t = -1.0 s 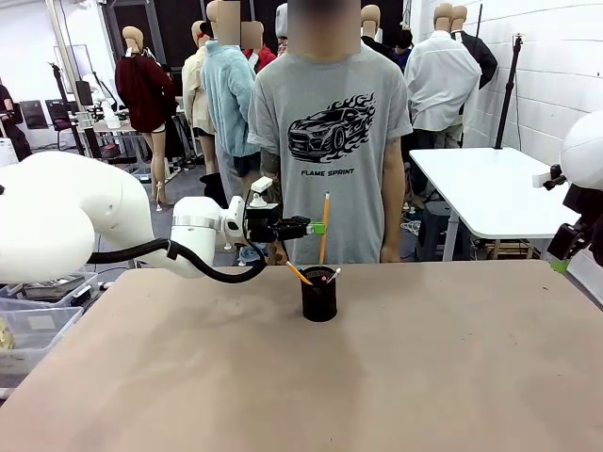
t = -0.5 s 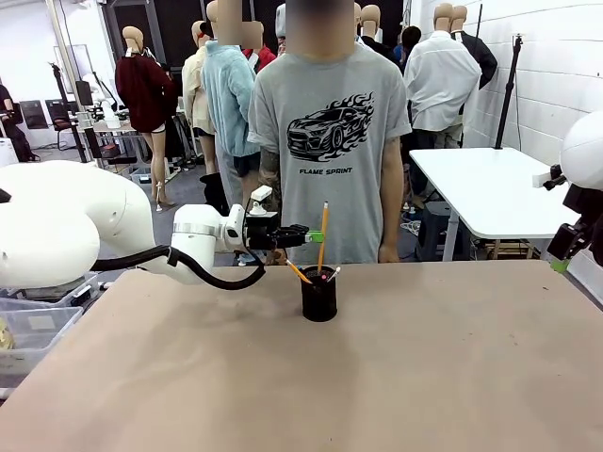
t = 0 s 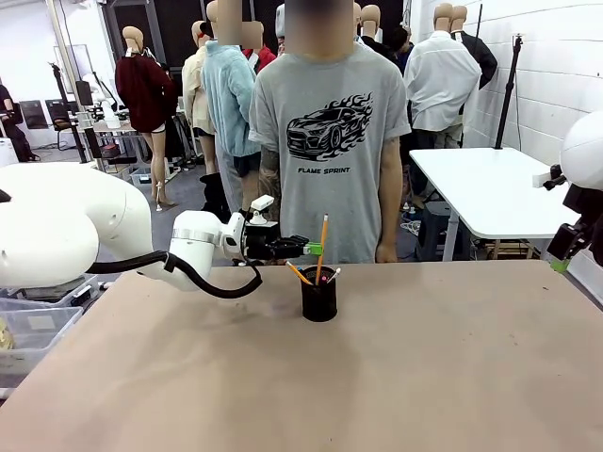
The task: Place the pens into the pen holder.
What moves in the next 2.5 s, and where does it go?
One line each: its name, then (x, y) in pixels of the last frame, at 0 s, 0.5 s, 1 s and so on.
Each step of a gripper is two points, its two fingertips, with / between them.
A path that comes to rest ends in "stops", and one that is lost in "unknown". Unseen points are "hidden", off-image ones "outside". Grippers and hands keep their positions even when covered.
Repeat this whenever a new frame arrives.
orange pencil: (321, 253) (320, 270) (319, 277) stops
robot's left gripper: (324, 250)/(325, 249) (318, 249)/(323, 244) (286, 226)/(293, 221) (205, 241)/(204, 238) (134, 265)/(121, 263) (113, 284)/(98, 282)

